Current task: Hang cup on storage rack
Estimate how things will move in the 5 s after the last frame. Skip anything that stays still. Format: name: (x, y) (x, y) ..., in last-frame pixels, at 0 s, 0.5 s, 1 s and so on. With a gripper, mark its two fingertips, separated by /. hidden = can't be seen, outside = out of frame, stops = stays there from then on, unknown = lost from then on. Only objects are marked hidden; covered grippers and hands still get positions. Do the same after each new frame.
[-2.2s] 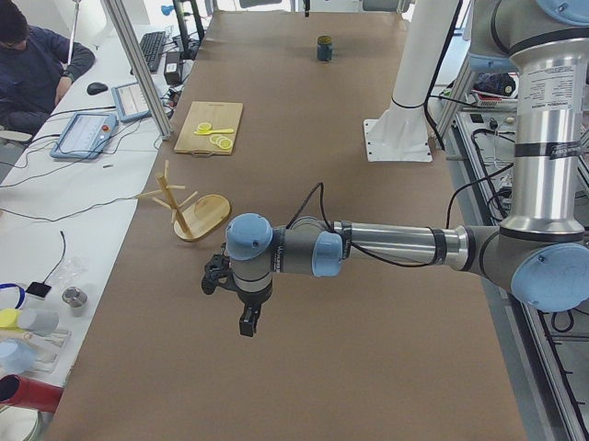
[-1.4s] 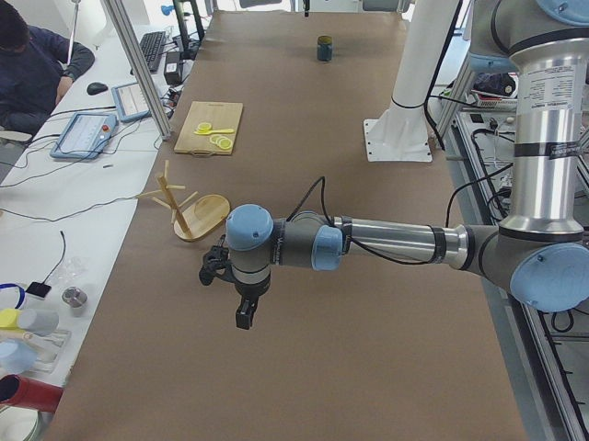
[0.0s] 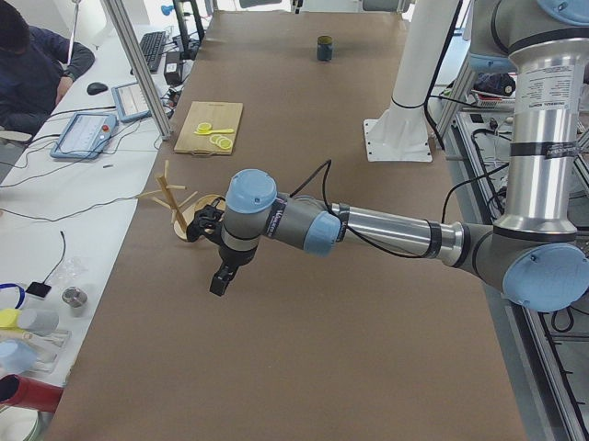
dark teal mug: (324, 48) (324, 48) (324, 48) (324, 48) (324, 48) (324, 48) (324, 48) (324, 48) (322, 48) (311, 47) (300, 45)
robot's right gripper: (297, 15)/(294, 7) (301, 17)/(299, 11) (313, 24)/(311, 18) (320, 29)/(319, 23) (322, 34)/(320, 27) (322, 37)/(320, 29) (323, 41)/(320, 33) (322, 40)/(321, 39) (321, 40)/(321, 40) (318, 40)/(318, 40) (302, 36)/(302, 36)

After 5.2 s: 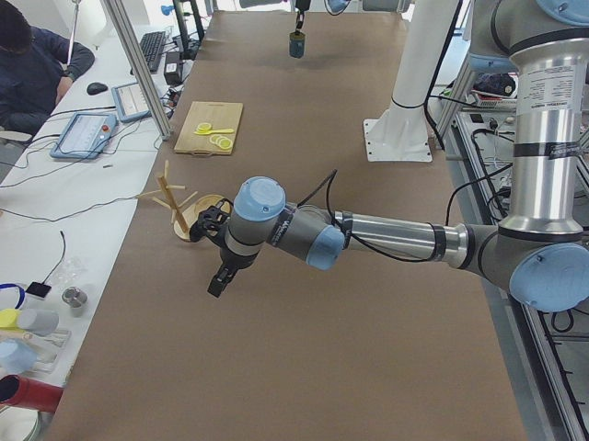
dark teal mug: (296, 45) (279, 46) (281, 70) (285, 97) (288, 112) (290, 123) (291, 129) stops
robot's left gripper: (217, 292)/(237, 264) (218, 292)/(238, 265) (218, 292)/(238, 265) (217, 293)/(237, 265) (217, 294)/(237, 266) (217, 294)/(237, 267) (217, 294)/(237, 267) (216, 291)/(236, 264) (219, 262)/(242, 241) (234, 225)/(254, 206) (243, 204)/(260, 186)
robot's right gripper: (295, 36)/(295, 36) (279, 37)/(279, 37) (279, 53)/(279, 52) (288, 84)/(288, 83) (293, 110)/(294, 110) (295, 117)/(295, 117) (293, 118)/(295, 115) (283, 109)/(291, 100) (271, 89)/(277, 79) (262, 69)/(266, 58) (262, 44)/(263, 33)

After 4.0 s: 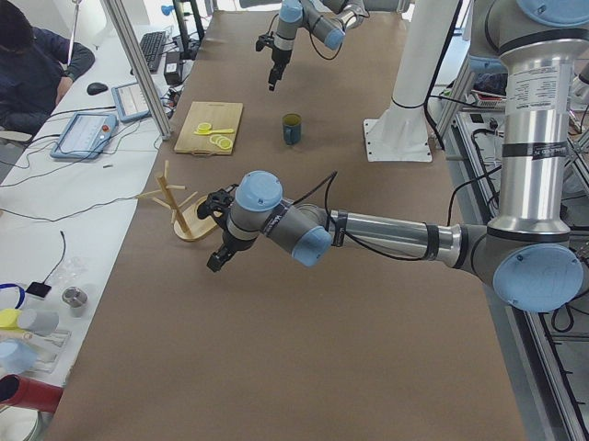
robot's left gripper: (218, 266)/(241, 244) (233, 227)/(253, 208) (242, 206)/(259, 188) (255, 181)/(271, 164) (277, 163)/(291, 149) (286, 155)/(299, 141) (284, 152)/(296, 139) (284, 149)/(294, 138) stops
robot's right gripper: (271, 91)/(278, 81) (263, 71)/(267, 60) (261, 46)/(263, 35) (272, 25)/(271, 15) (284, 15)/(282, 5) (291, 9)/outside stops

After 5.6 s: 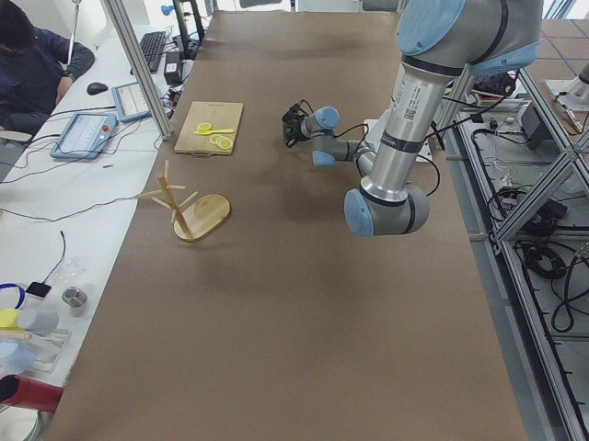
dark teal mug: (292, 129) (292, 128) (292, 127) (289, 125) (278, 117) (267, 111) (256, 105) (250, 98) (240, 96) (229, 95) (212, 99)
robot's left gripper: (285, 143)/(290, 138) (285, 141)/(288, 137) (285, 139)/(286, 138) (284, 134)/(284, 133) (275, 131)/(275, 130) (264, 130)/(264, 129) (256, 125)/(256, 124) (252, 115)/(252, 114) (248, 108)/(247, 107) (233, 112)/(232, 111) (216, 113)/(215, 112)

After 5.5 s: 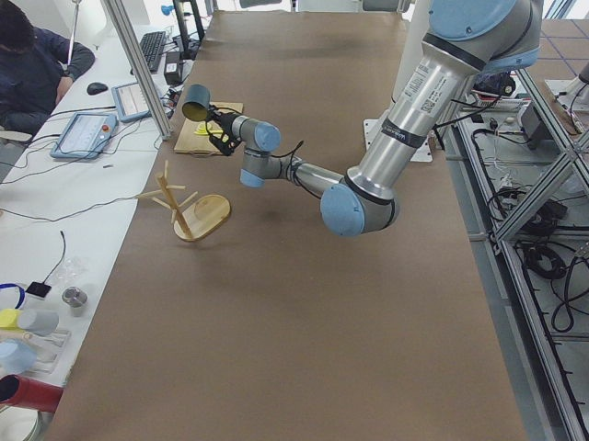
dark teal mug: (197, 103) (188, 117) (179, 131) (172, 144) (173, 154) (174, 160) (175, 167) (175, 169) (175, 170) (175, 170) (169, 171)
robot's left gripper: (209, 116)/(208, 115) (203, 125)/(202, 124) (190, 140)/(189, 139) (188, 150)/(187, 149) (189, 161)/(188, 160) (190, 168)/(188, 167) (191, 172)/(190, 172) (191, 175)/(190, 175) stops

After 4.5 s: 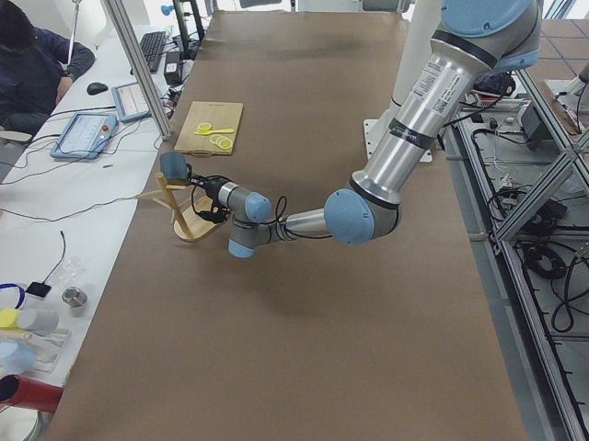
robot's left gripper: (191, 175)/(189, 175) (194, 177)/(185, 174) (202, 178)/(182, 172) (208, 173)/(189, 167) (217, 157)/(200, 148) (227, 154)/(215, 137) (235, 162)/(234, 139) (235, 174)/(244, 150) (231, 180)/(248, 161) (231, 192)/(253, 181) (219, 203)/(243, 198)

